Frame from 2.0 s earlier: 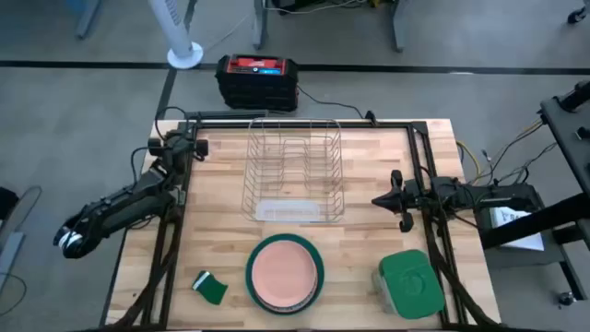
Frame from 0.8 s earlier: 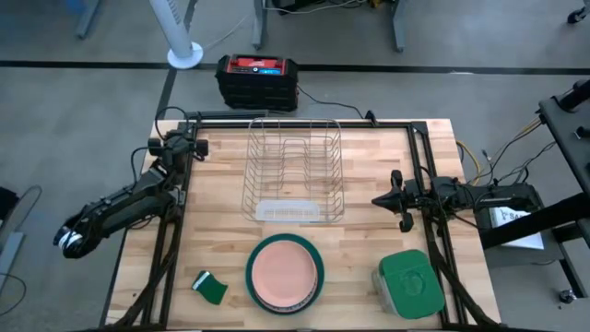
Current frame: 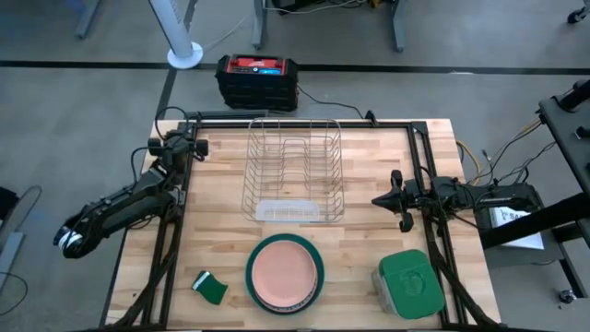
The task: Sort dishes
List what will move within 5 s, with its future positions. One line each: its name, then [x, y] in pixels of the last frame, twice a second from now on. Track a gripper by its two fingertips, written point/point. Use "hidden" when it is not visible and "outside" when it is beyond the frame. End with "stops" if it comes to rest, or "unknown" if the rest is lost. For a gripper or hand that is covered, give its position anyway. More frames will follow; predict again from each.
robot's left gripper: [179, 133]/[186, 133] [179, 133]/[186, 133] [179, 133]/[186, 133] [179, 133]/[186, 133] [191, 126]/[197, 127] [191, 108]/[197, 110] [210, 109]/[212, 115] [200, 133]/[199, 139] [206, 152]/[204, 159] [218, 163]/[215, 170] [234, 177]/[231, 183]
robot's right gripper: [372, 201]/[372, 201] [372, 201]/[372, 201] [372, 201]/[372, 201] [372, 201]/[372, 201] [372, 202]/[372, 202] [373, 191]/[373, 191] [386, 177]/[386, 177] [386, 169]/[386, 169] [389, 159]/[389, 159] [377, 156]/[377, 156] [346, 152]/[346, 152]

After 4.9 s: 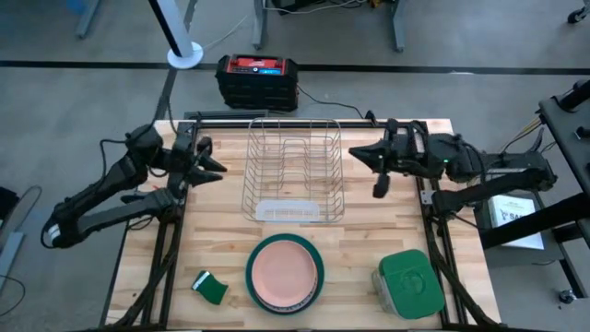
robot's left gripper: [228, 171]/[224, 177] [249, 204]/[246, 210] [254, 234]/[252, 241] [250, 257]/[249, 265] [256, 263]/[257, 269] [261, 262]/[264, 267] [262, 259]/[265, 265] [261, 250]/[265, 256] [263, 251]/[267, 257] [260, 248]/[264, 255] [257, 245]/[263, 256]
robot's right gripper: [351, 151]/[351, 151] [351, 159]/[351, 159] [360, 167]/[360, 167] [365, 170]/[365, 170] [366, 171]/[366, 171] [367, 172]/[367, 172] stops

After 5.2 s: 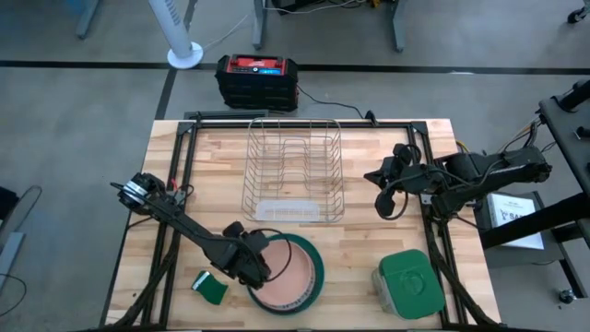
pink plate: [278, 271] [273, 268] [273, 268] [271, 267] [269, 266] [268, 265] [263, 262] stops
dark teal plate: [278, 272] [273, 269] [273, 269] [271, 268] [269, 266] [268, 266] [263, 263] stops
robot's left gripper: [254, 243]/[260, 253] [252, 235]/[259, 245] [257, 242]/[260, 254] [249, 241]/[253, 252] [244, 234]/[250, 245] [243, 238]/[250, 248] [236, 235]/[243, 244] [239, 236]/[243, 241] [246, 247]/[246, 247] [261, 283]/[261, 283] [259, 288]/[259, 297]

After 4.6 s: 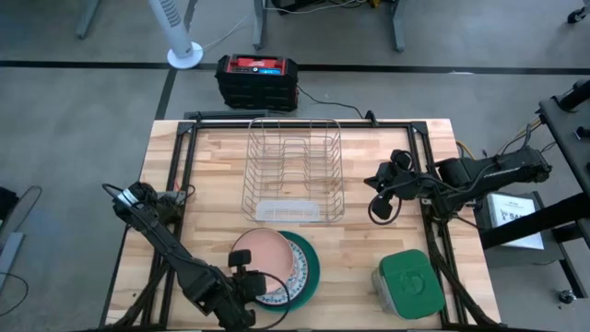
pink plate: [262, 261] [262, 261] [262, 262] [263, 262] [263, 262] [261, 263] [258, 265] [267, 267] [273, 265] [279, 248] [281, 212]
robot's left gripper: [261, 283]/[261, 285] [257, 288]/[258, 298] [260, 292]/[260, 302] [260, 292]/[260, 300] [260, 291]/[260, 299] [260, 295]/[260, 296] [261, 297]/[261, 297] [267, 298]/[267, 298] [265, 310]/[265, 310] [266, 286]/[266, 286] [270, 252]/[270, 252]

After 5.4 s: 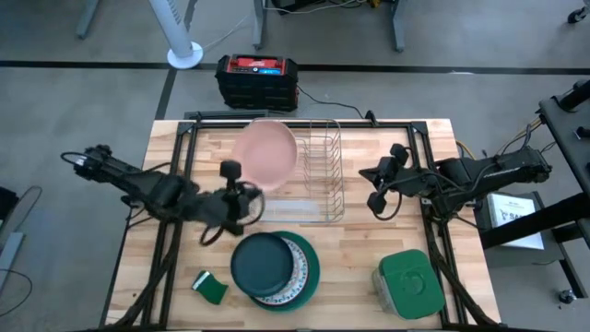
pink plate: [265, 155] [254, 110] [265, 103] [269, 109] [270, 116] [269, 119] [271, 126] [287, 156] [283, 159] stops
robot's left gripper: [262, 194]/[262, 194] [253, 138]/[253, 138] [257, 132]/[257, 132] [256, 135]/[256, 135] [256, 141]/[256, 141] [256, 147]/[256, 147] [256, 152]/[256, 152] [257, 151]/[255, 153] [264, 154]/[263, 156] [296, 148]/[294, 151] [306, 139]/[307, 142]
robot's right gripper: [360, 173]/[360, 173] [355, 134]/[355, 134] [357, 124]/[357, 124] [359, 128]/[359, 128] [361, 133]/[361, 133] [361, 133]/[361, 133] [361, 133]/[361, 133] [361, 133]/[361, 133] [361, 133]/[361, 133] [360, 136]/[360, 136] [367, 132]/[367, 132]

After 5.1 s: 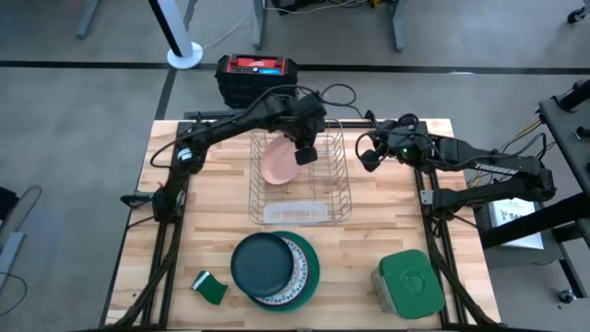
robot's left gripper: [309, 138]/[310, 141] [305, 137]/[308, 141] [302, 141]/[305, 145] [304, 163]/[302, 167] [298, 152]/[298, 157] [305, 158]/[302, 163] [302, 142]/[301, 148] [297, 143]/[300, 147] [300, 141]/[304, 145] [299, 146]/[303, 150] [302, 150]/[308, 156]
robot's right gripper: [368, 133]/[368, 133] [373, 136]/[373, 136] [373, 139]/[373, 139] [373, 140]/[373, 140] [374, 136]/[374, 136] [366, 133]/[366, 133] [364, 140]/[364, 140] [365, 140]/[365, 140] [366, 142]/[366, 142] [380, 135]/[380, 135] [380, 135]/[380, 135]

